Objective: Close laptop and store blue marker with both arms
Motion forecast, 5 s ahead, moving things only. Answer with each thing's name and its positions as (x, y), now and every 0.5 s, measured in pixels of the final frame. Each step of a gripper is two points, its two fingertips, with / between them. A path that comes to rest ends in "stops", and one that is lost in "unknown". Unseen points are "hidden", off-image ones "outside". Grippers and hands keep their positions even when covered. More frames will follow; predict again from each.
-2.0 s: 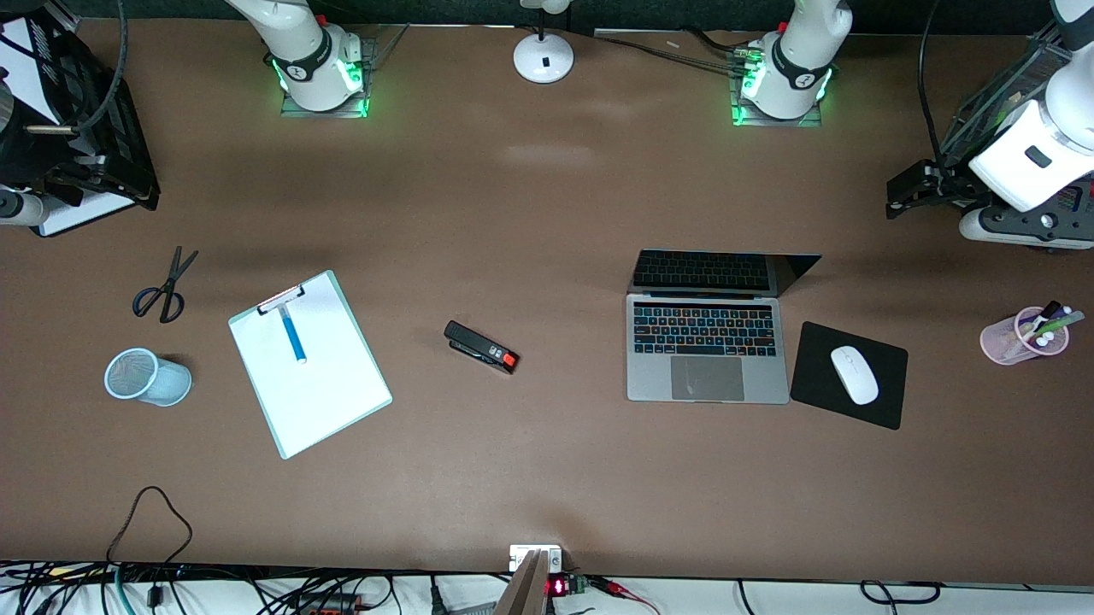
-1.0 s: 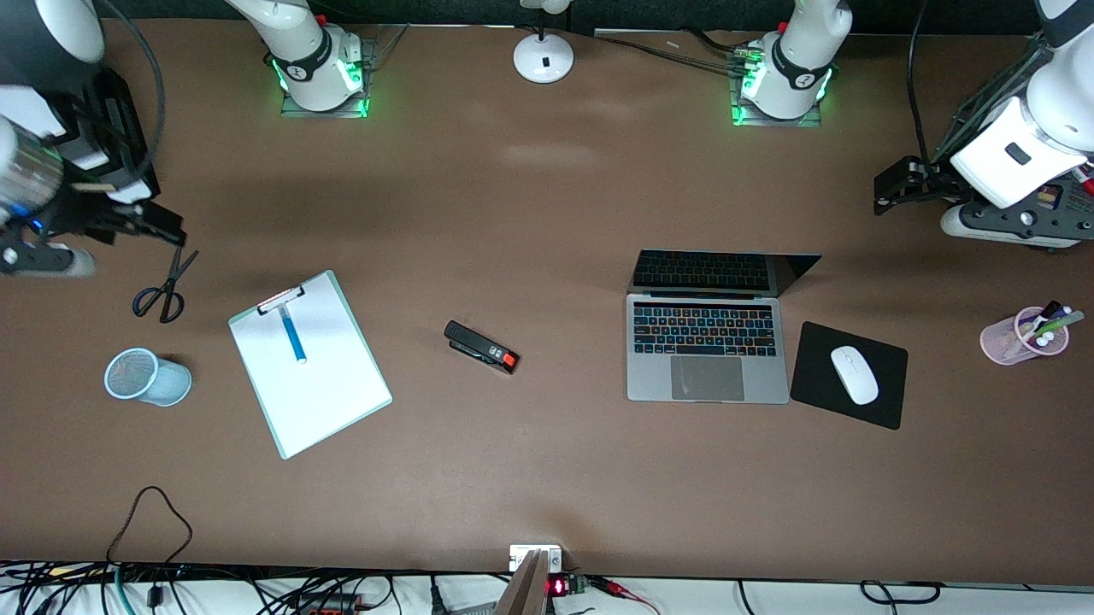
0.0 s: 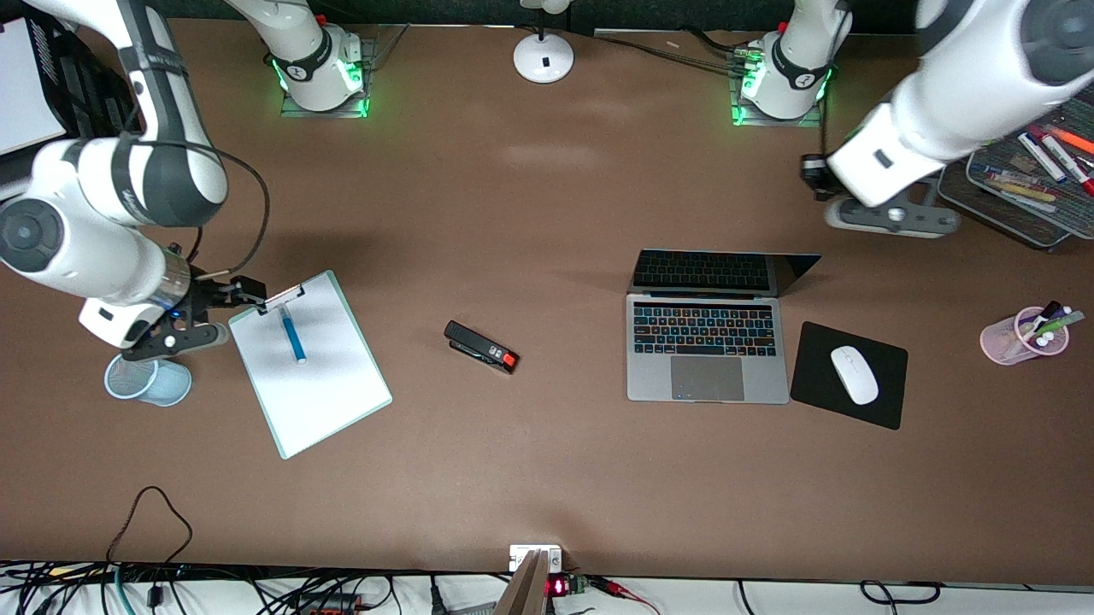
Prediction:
silver laptop: (709, 325) (709, 325) (709, 325) (709, 325) (709, 325) (709, 328) (709, 337) (709, 347) stops
robot's left gripper: (817, 194)/(817, 194) (772, 211)/(772, 211) (748, 209)/(749, 210) (742, 224)/(742, 224) (732, 242)/(733, 243) (728, 255)/(729, 255) (729, 270)/(730, 270) (725, 298)/(726, 298) (726, 331)/(727, 332) (723, 350)/(723, 350) (714, 361)/(714, 361)
robot's right gripper: (210, 319)/(262, 305) (239, 338)/(286, 319) (263, 350)/(302, 328) (275, 357)/(303, 337) (281, 362)/(307, 345) (283, 361)/(306, 346) (288, 361)/(308, 347) (293, 360)/(306, 351) (302, 359)/(310, 354) (293, 367)/(300, 363) (234, 367)/(242, 360)

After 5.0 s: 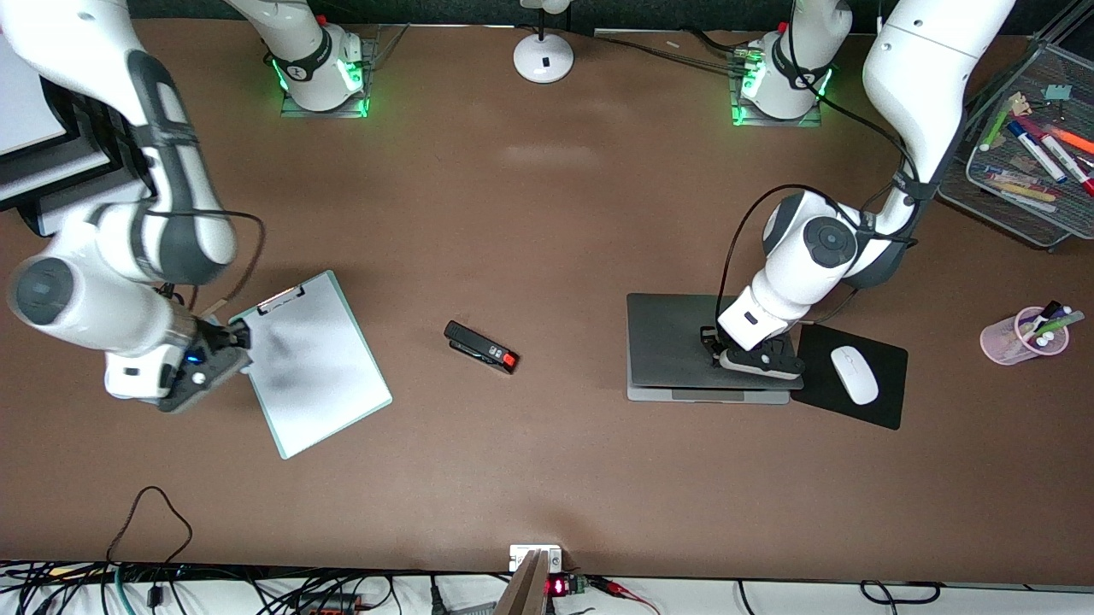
blue marker: hidden (173, 350) (115, 350) (79, 353) (90, 364) (110, 373) (126, 380) (139, 384) stops
robot's left gripper: (714, 360)/(715, 360) (716, 367)/(716, 367) (712, 370)/(713, 370) (722, 377)/(722, 377) (747, 356)/(747, 356) (780, 300)/(780, 300) (788, 247)/(811, 251) (802, 227)/(865, 238) (870, 218)/(936, 231) (887, 220)/(954, 230) (885, 214)/(952, 222)
robot's right gripper: (239, 367)/(247, 361) (189, 356)/(196, 347) (133, 359)/(139, 349) (106, 364)/(113, 354) (104, 378)/(111, 368) (127, 376)/(133, 366) (130, 377)/(140, 362) (97, 393)/(128, 344) (75, 382)/(103, 326) (69, 357)/(106, 304) (99, 337)/(149, 300)

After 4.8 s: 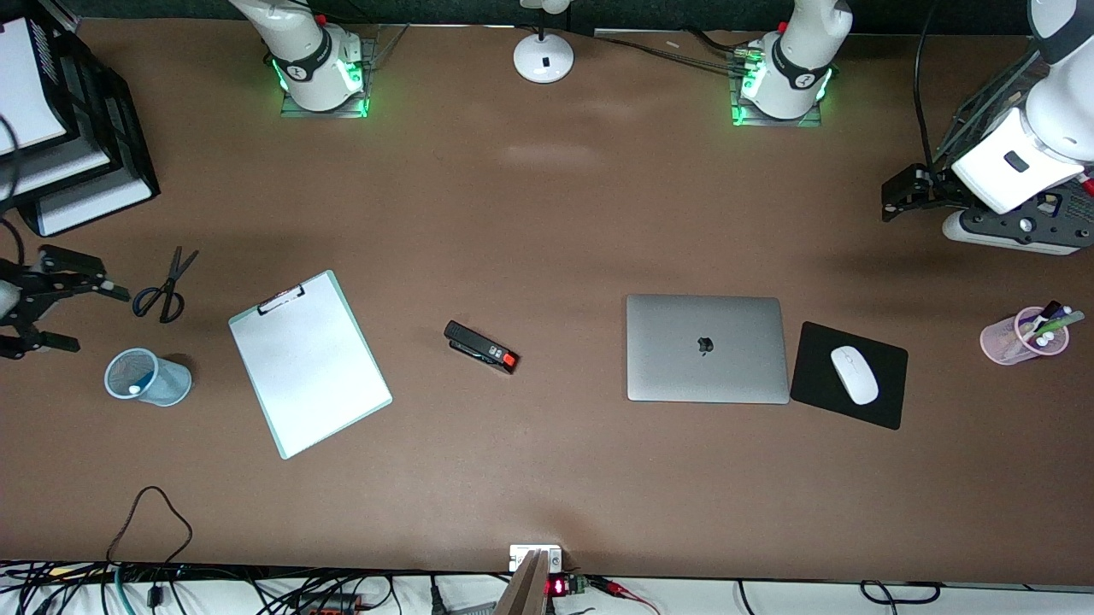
robot's right gripper: (81, 344)/(127, 298) (123, 321)/(179, 296) (127, 317)/(184, 295) (106, 294)/(168, 283) (95, 271)/(161, 263) (98, 238)/(164, 233) (91, 217)/(159, 212) (97, 202)/(164, 200) (93, 202)/(161, 200) (96, 203)/(164, 201) (102, 202)/(169, 201)

